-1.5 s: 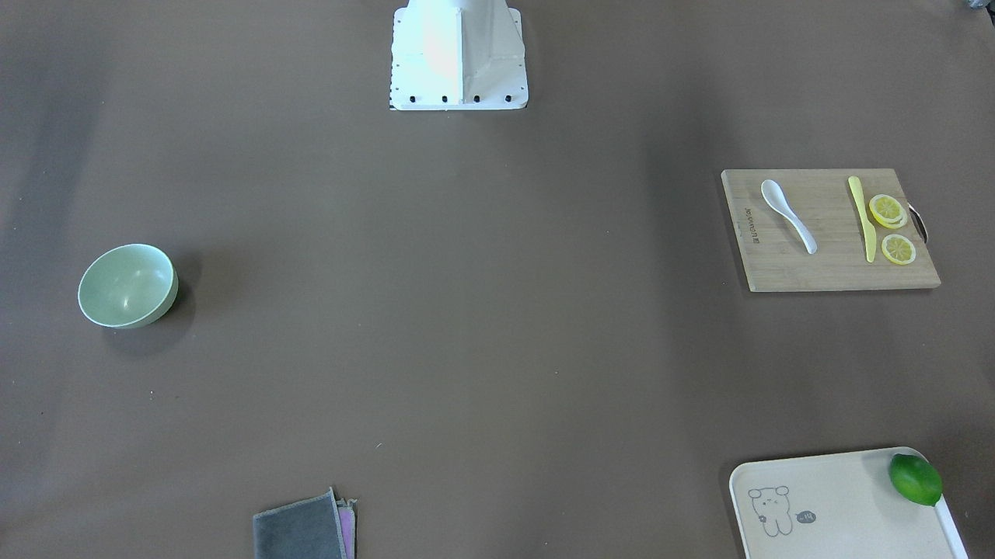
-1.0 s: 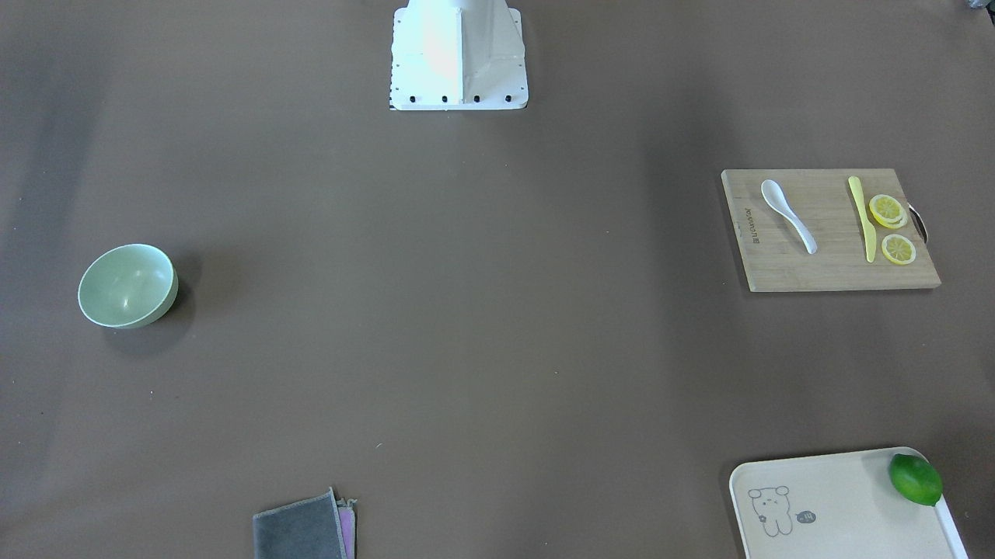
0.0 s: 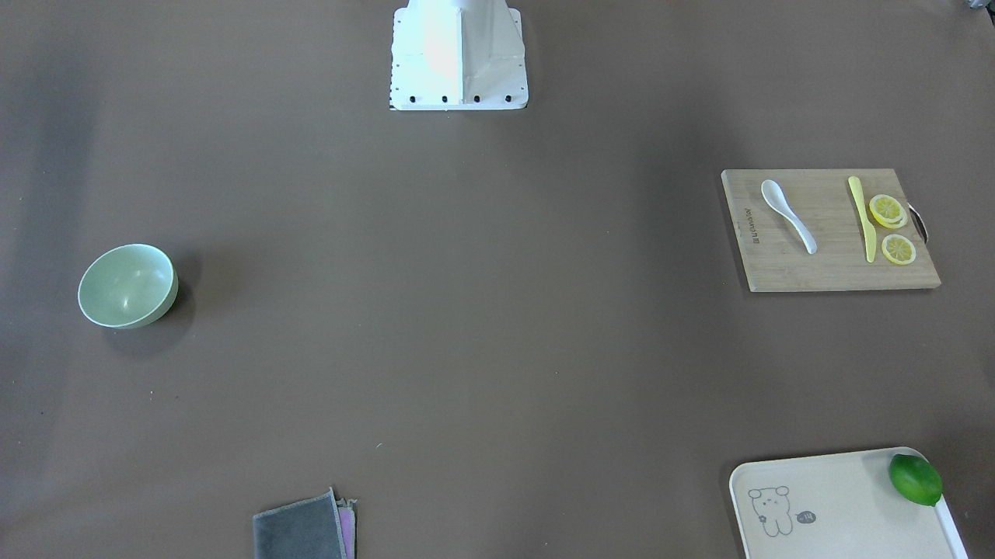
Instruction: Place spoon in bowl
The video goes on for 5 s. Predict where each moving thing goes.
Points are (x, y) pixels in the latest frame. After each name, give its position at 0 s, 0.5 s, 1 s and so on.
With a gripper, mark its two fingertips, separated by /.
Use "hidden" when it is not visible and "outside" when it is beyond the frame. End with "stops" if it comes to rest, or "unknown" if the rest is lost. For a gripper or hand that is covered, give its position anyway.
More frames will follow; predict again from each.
light green bowl: (127, 286) (127, 286) (127, 286) (127, 286) (127, 286) (127, 286) (132, 286) (197, 282) (341, 273) (432, 267) (463, 264)
robot's left gripper: outside outside outside outside outside outside outside outside outside/(993, 226) outside/(970, 230) outside/(959, 232)
robot's right gripper: outside outside outside (59, 302)/(1, 301) (90, 310)/(51, 307) (97, 304)/(69, 302) (102, 289)/(78, 288) (126, 291)/(124, 291) (283, 274)/(280, 273) (430, 251)/(428, 251) (456, 247)/(432, 240)

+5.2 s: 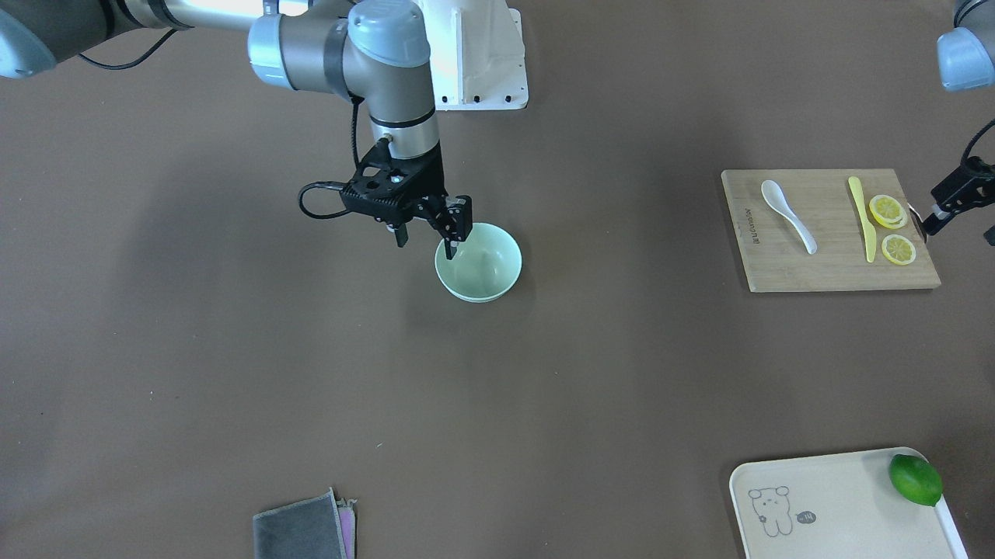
white spoon: (787, 213) (787, 213) (787, 213) (787, 213) (787, 213) (787, 213) (725, 225) (647, 241) (578, 256) (533, 269) (493, 281)
robot's left gripper: (990, 247)/(932, 237) (890, 227)/(845, 232) (847, 208)/(809, 219) (824, 222)/(798, 230) (814, 223)/(789, 231) (799, 233)/(789, 236) (785, 234)/(778, 236) (707, 265)/(699, 267) (565, 277)/(556, 280) (497, 276)/(488, 278) (514, 267)/(470, 278)
robot's right gripper: (447, 254)/(406, 244) (277, 308)/(210, 303) (19, 293)/outside outside outside outside outside outside outside stops

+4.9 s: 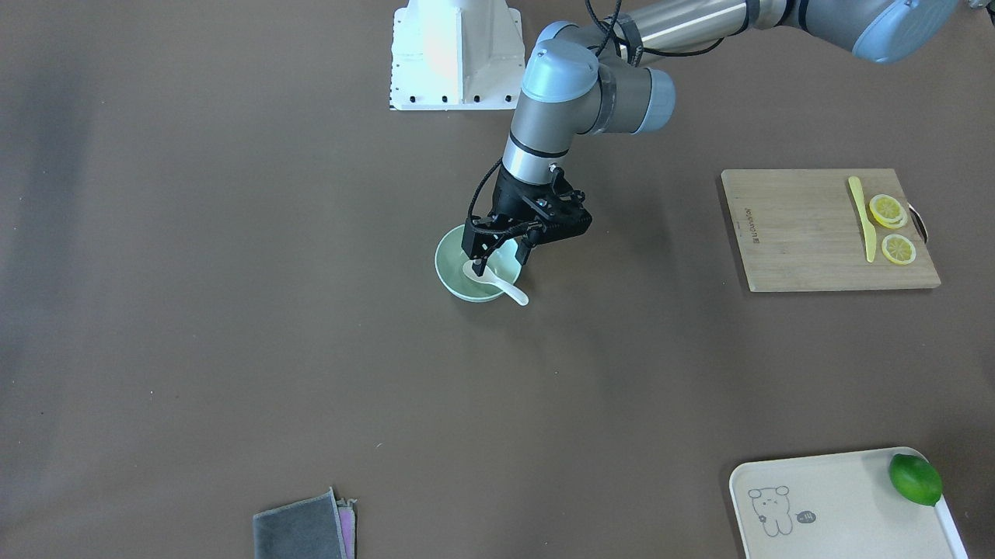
robot's left gripper: (512, 268)/(471, 278) (581, 259)/(529, 267) (821, 232)/(757, 231) outside/(993, 184) outside outside stops

